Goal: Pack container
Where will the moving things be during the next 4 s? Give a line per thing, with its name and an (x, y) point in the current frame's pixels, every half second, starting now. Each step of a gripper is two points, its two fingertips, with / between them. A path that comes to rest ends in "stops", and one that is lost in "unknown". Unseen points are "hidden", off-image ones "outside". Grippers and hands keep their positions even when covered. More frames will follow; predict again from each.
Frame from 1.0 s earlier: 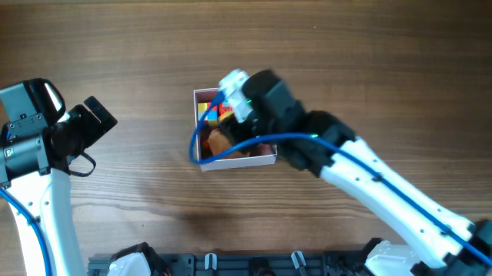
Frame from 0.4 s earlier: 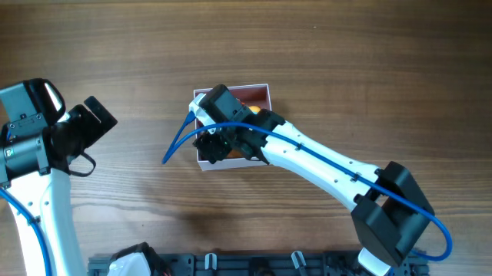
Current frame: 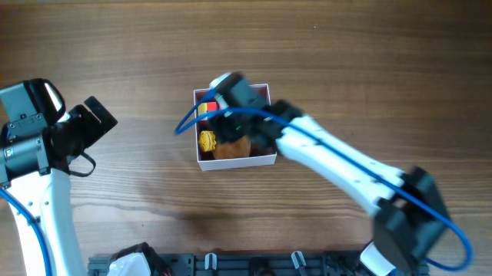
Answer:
left gripper: (91, 100)/(112, 123) (149, 83)/(160, 112) (153, 107)/(171, 131) (135, 140)/(174, 153) (135, 140)/(174, 153) (135, 140)/(174, 153) (134, 140)/(172, 153) (130, 143)/(169, 153) (122, 146)/(165, 146)
right gripper: (214, 125)/(224, 138) (342, 83)/(349, 54) (356, 125)/(365, 98) (358, 165)/(371, 140) (358, 154)/(384, 137) (352, 138)/(400, 135) (338, 144)/(386, 136) stops

